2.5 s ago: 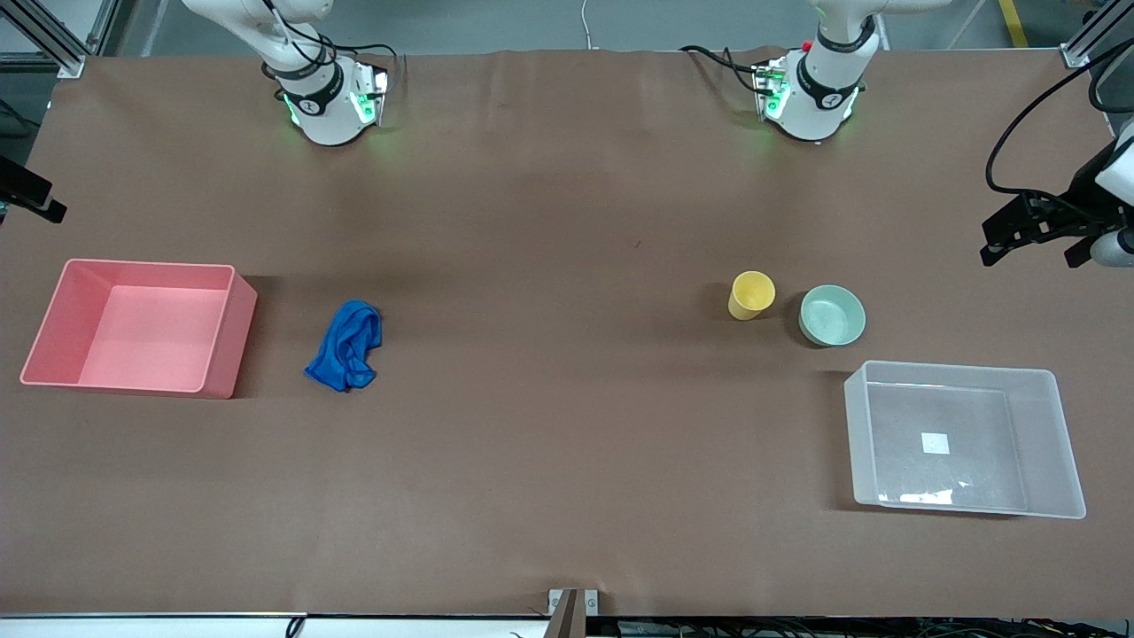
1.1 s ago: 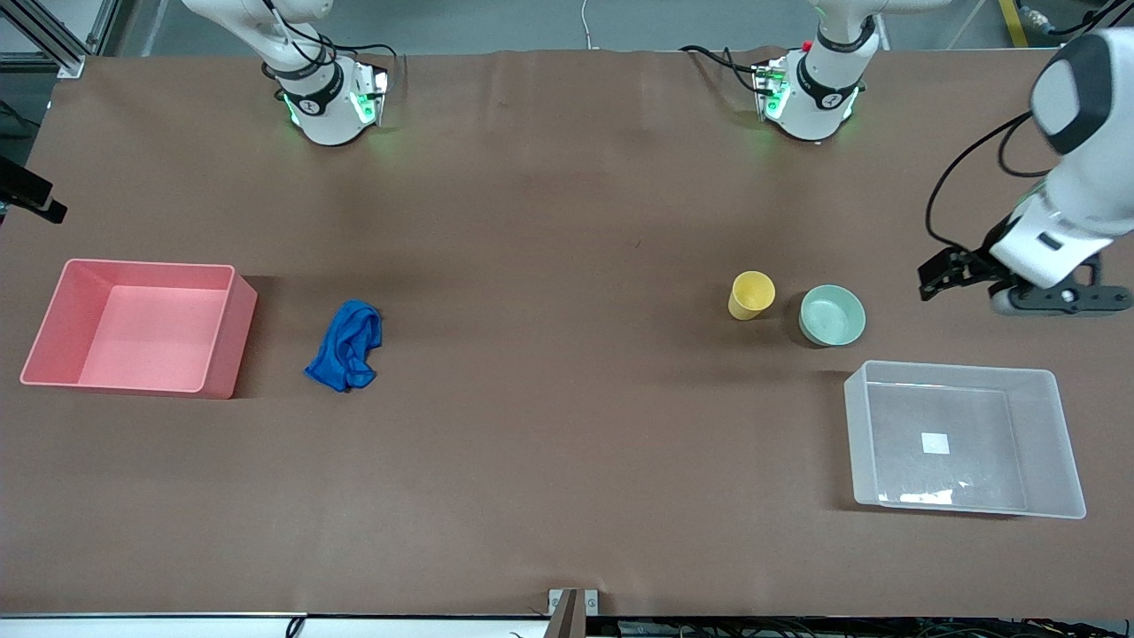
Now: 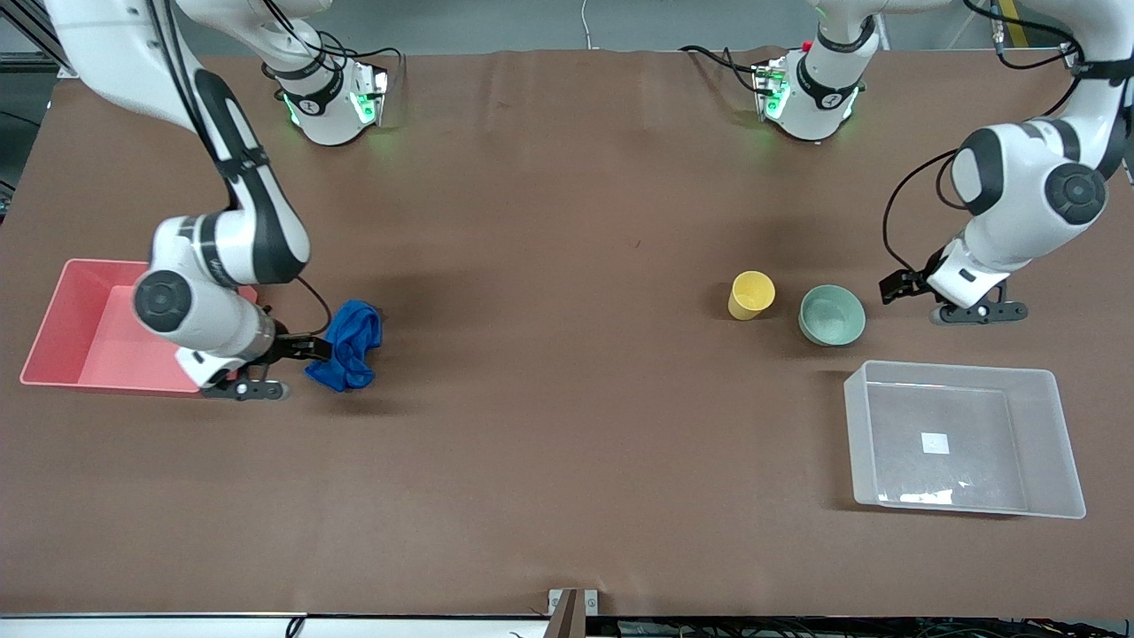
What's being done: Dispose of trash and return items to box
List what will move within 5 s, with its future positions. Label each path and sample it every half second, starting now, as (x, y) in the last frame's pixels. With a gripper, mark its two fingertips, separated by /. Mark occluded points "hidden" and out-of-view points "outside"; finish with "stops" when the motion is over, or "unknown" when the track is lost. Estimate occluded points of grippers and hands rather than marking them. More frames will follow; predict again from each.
blue cloth: (347, 346) (347, 346) (350, 346) (316, 335) (270, 322) (183, 315) (158, 312) (180, 320) stops
green bowl: (831, 315) (831, 315) (831, 315) (845, 317) (863, 319) (909, 376) (942, 433) (925, 431) (914, 431) stops
robot's left gripper: (886, 300)/(934, 298) (863, 316)/(906, 315) (849, 319)/(882, 318) (848, 322)/(850, 322) (878, 316)/(879, 316) (950, 376)/(951, 376) (972, 437)/(974, 437) (951, 433)/(953, 433) (937, 432)/(954, 431) (972, 438)/(1030, 440) (941, 350)/(1004, 356)
robot's right gripper: (273, 355)/(323, 356) (318, 348)/(363, 350) (324, 345)/(365, 347) (337, 350)/(346, 350) (280, 330)/(288, 331) (139, 307)/(147, 307) (145, 314)/(153, 314) (138, 320)/(177, 317) (83, 318)/(141, 321) outside/(61, 258) outside/(39, 204)

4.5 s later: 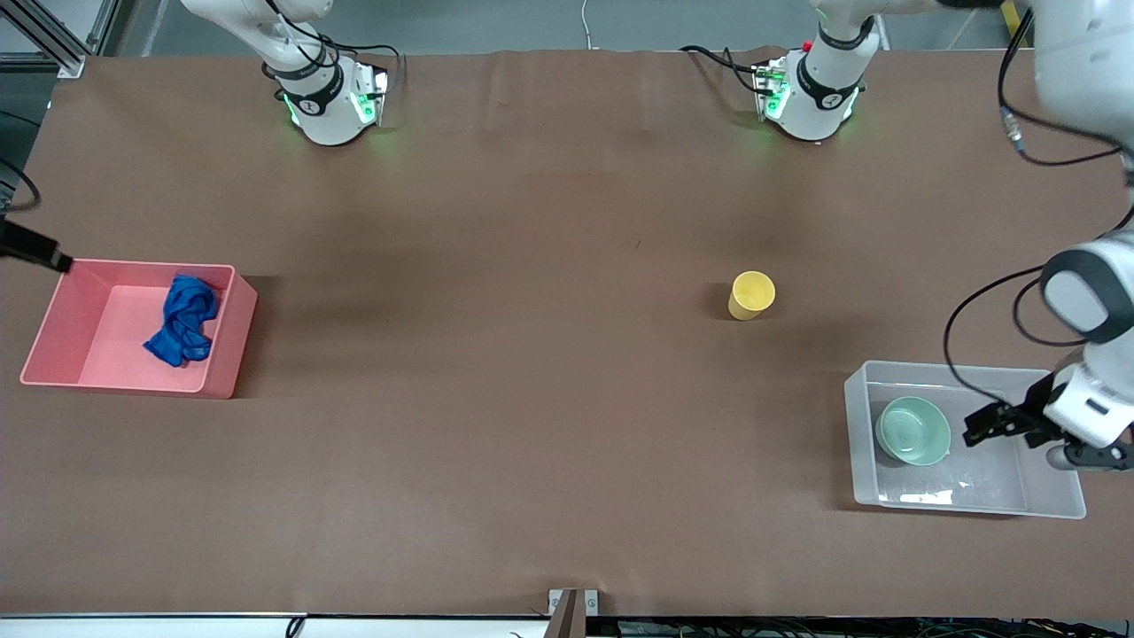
yellow cup: (751, 294) (751, 294) (751, 294) (751, 294) (751, 294) (751, 294) (749, 294) (773, 311) (870, 381) (919, 421) (928, 424)
robot's left gripper: (969, 442)/(1024, 443) (949, 359)/(1012, 365) (834, 289)/(891, 300) (767, 299)/(813, 313) (757, 298)/(798, 313) (761, 298)/(782, 306) (763, 298)/(765, 299) (785, 312)/(787, 312) (891, 386)/(893, 386) (942, 429)/(944, 429) (948, 424)/(950, 424)
robot's right gripper: outside/(68, 266) outside/(36, 204) outside/(47, 210) stops

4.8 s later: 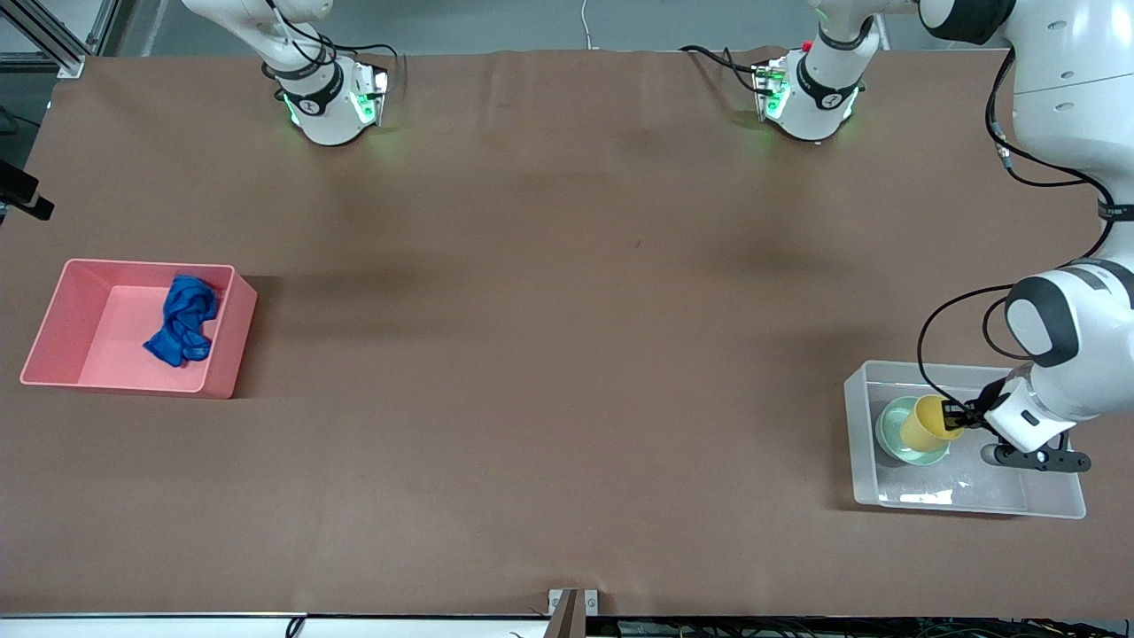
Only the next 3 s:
robot's left gripper: (948, 426)/(950, 426) (936, 422)/(941, 423) (931, 428)/(965, 431) (990, 416)/(1056, 424) (968, 299)/(1039, 310) (987, 246)/(1069, 254) (989, 234)/(1072, 241)

